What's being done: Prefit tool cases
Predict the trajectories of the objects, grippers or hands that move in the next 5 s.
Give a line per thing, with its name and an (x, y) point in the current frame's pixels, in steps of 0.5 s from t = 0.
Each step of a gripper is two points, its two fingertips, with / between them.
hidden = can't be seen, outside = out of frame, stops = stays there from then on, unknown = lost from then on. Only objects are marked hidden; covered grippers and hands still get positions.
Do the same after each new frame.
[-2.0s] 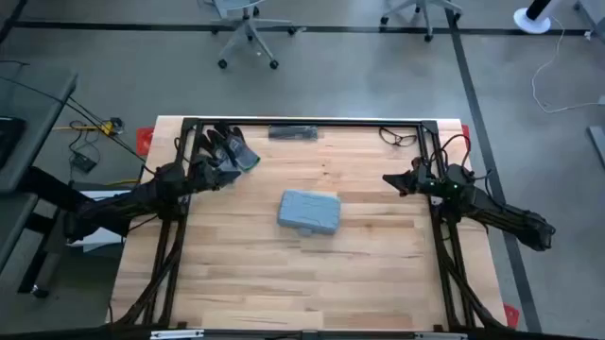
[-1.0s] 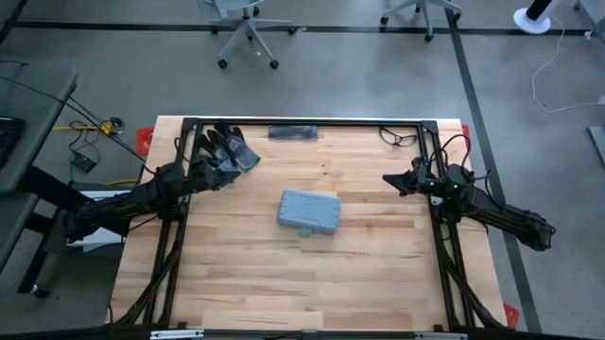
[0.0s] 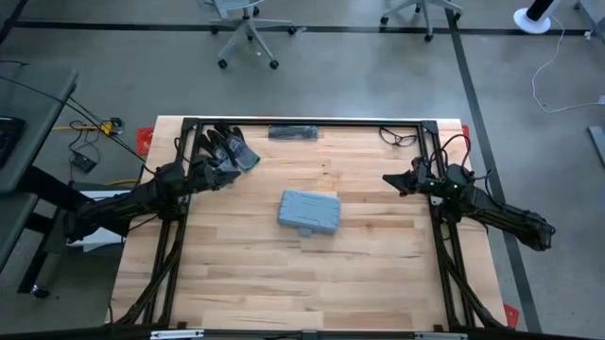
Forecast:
robot's left gripper: (241, 173)/(241, 173) (234, 158)/(234, 158) (234, 157)/(234, 157) (220, 139)/(220, 139) (218, 137)/(218, 137) (222, 141)/(222, 141) (233, 141)/(233, 141) (257, 147)/(257, 147) (267, 153)/(267, 153) (268, 153)/(268, 153) (274, 179)/(274, 179)
robot's right gripper: (383, 177)/(383, 177) (383, 177)/(383, 177) (383, 177)/(383, 177) (385, 168)/(385, 168) (386, 165)/(386, 165) (392, 158)/(392, 158) (393, 148)/(393, 148) (363, 143)/(363, 143) (353, 152)/(353, 152) (353, 148)/(353, 148) (341, 177)/(341, 177)

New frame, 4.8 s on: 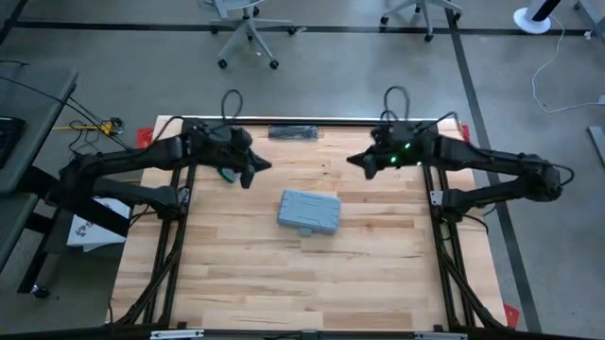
blue-grey plastic tool case: (309, 212) (309, 212) (309, 212) (312, 215) (284, 214) (277, 213) (285, 215) (294, 217) (302, 219) stops
robot's left gripper: (272, 165)/(272, 165) (276, 190)/(276, 190) (286, 200)/(286, 200) (291, 212)/(291, 212) (255, 205)/(255, 205) (238, 199)/(238, 199) (258, 221)/(258, 221) (264, 223)/(264, 223) (271, 223)/(271, 223) stops
robot's right gripper: (348, 161)/(348, 161) (339, 194)/(339, 194) (345, 213)/(345, 213) (347, 218)/(347, 218) (349, 220)/(349, 220) (350, 222)/(350, 222) (351, 222)/(351, 222) (339, 224)/(339, 224) (334, 229)/(334, 229) (332, 227)/(332, 227) (330, 225)/(330, 225)

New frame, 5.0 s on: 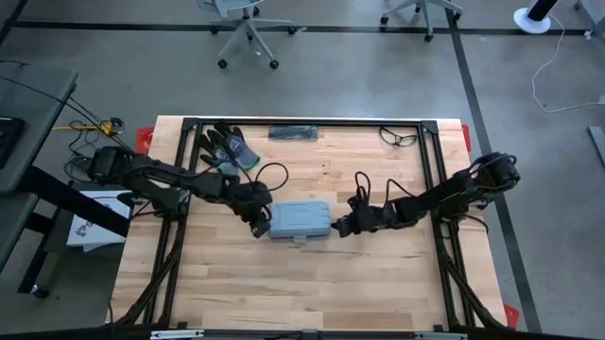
blue-grey plastic tool case: (299, 220) (299, 215) (298, 206) (302, 184) (311, 167) (311, 179) (310, 187) (310, 187) (311, 190) (317, 199) (322, 200)
robot's left gripper: (270, 225)/(270, 225) (269, 213)/(269, 213) (271, 187)/(271, 187) (284, 156)/(284, 156) (298, 144)/(298, 144) (286, 160)/(286, 160) (264, 164)/(264, 164) (296, 136)/(296, 136) (298, 156)/(298, 156) (287, 191)/(287, 191) (290, 222)/(290, 222)
robot's right gripper: (330, 225)/(330, 225) (330, 216)/(330, 216) (328, 201)/(328, 201) (329, 183)/(329, 183) (330, 186)/(330, 186) (332, 199)/(332, 199) (337, 227)/(337, 227) (322, 247)/(322, 247) (308, 240)/(308, 240) (307, 229)/(307, 229) (316, 215)/(316, 215)

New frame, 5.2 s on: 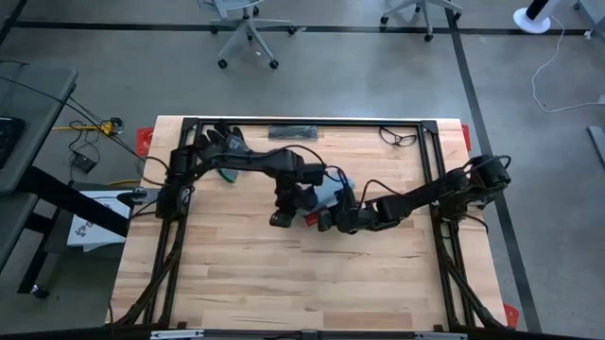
blue-grey plastic tool case: (323, 197) (323, 197) (324, 197) (329, 202) (332, 202) (332, 195) (331, 191) (330, 190) stops
robot's left gripper: (288, 226)/(288, 226) (293, 172)/(293, 172) (293, 175)/(293, 175) (299, 215)/(299, 215) (291, 204)/(291, 204) (306, 184)/(306, 184) (307, 182)/(307, 182) (319, 170)/(319, 170) (322, 189)/(324, 193) (321, 190)/(325, 200) (324, 189)/(328, 197)
robot's right gripper: (320, 211)/(320, 211) (321, 211)/(321, 211) (320, 209)/(320, 209) (314, 203)/(314, 203) (314, 196)/(314, 196) (314, 182)/(314, 182) (328, 174)/(328, 174) (346, 170)/(346, 170) (354, 186)/(354, 186) (369, 196)/(369, 196) (375, 201)/(375, 201)

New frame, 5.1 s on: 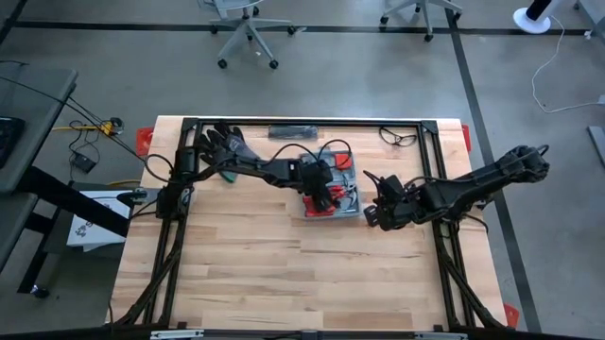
blue-grey plastic tool case: (330, 185) (332, 194) (332, 194) (332, 194) (332, 194) (333, 197) (333, 198) (333, 198) (333, 201) (332, 208) (332, 213)
red-handled pliers: (333, 193) (334, 202) (334, 202) (334, 202) (335, 203) (334, 207) (333, 209) (333, 208) (334, 208) stops
robot's left gripper: (325, 188)/(328, 194) (329, 195)/(329, 195) (323, 180)/(323, 180) (331, 194)/(334, 202) (330, 198)/(330, 201) (335, 202)/(335, 203) (334, 194)/(334, 194) (330, 198)/(331, 204) (331, 201)/(331, 211) (329, 211)/(330, 213) (336, 210)/(336, 211)

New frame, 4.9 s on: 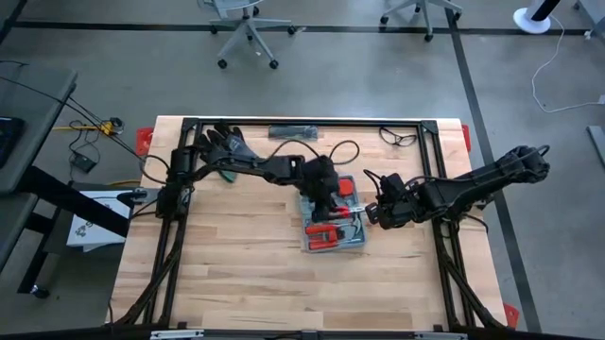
red-handled pliers: (339, 212) (331, 195) (289, 158) (277, 172) (268, 182) stops
robot's left gripper: (337, 208)/(337, 210) (325, 189)/(326, 190) (285, 157)/(286, 159) (277, 173)/(278, 174) (264, 169)/(269, 174) (283, 147)/(288, 152) (291, 163)/(295, 170) (293, 184)/(297, 192) (307, 192)/(308, 201) (307, 193)/(307, 199) (306, 199)/(306, 199)
robot's right gripper: (378, 197)/(378, 197) (378, 196)/(378, 196) (379, 196)/(379, 196) (383, 195)/(383, 195) (376, 197)/(376, 197) (362, 209)/(362, 209) (342, 194)/(342, 194) (329, 193)/(329, 193) (327, 187)/(327, 187) stops

